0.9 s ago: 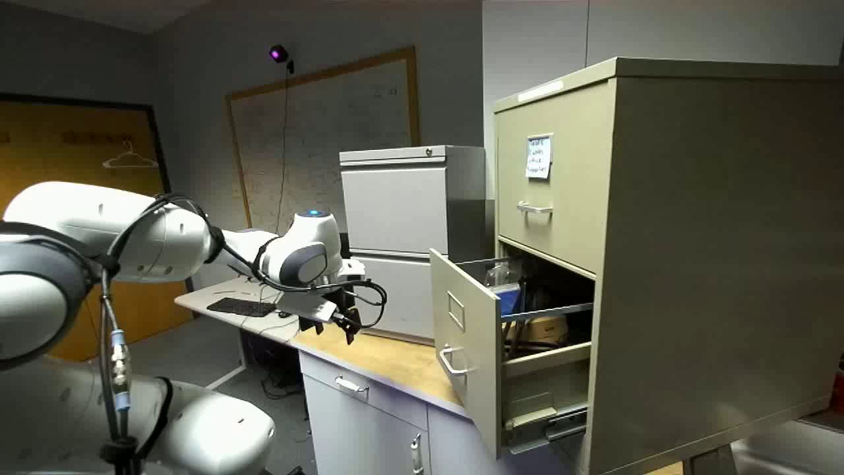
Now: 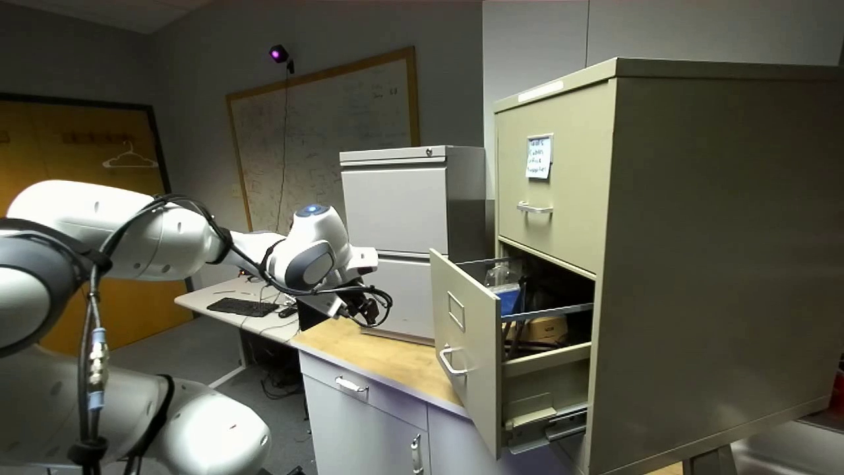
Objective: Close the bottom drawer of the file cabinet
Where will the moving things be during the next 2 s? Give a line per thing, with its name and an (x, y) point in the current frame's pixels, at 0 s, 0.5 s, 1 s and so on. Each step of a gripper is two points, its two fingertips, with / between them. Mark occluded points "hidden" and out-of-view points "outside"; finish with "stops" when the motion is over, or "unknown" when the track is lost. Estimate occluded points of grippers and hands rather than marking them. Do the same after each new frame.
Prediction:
beige metal file cabinet drawer: (509, 348) (509, 348) (513, 347) (525, 343) (538, 340)
black robot gripper: (373, 325)/(359, 321) (408, 316)/(403, 314) (442, 318)/(440, 314) (457, 314)/(455, 310) (473, 312)/(471, 308)

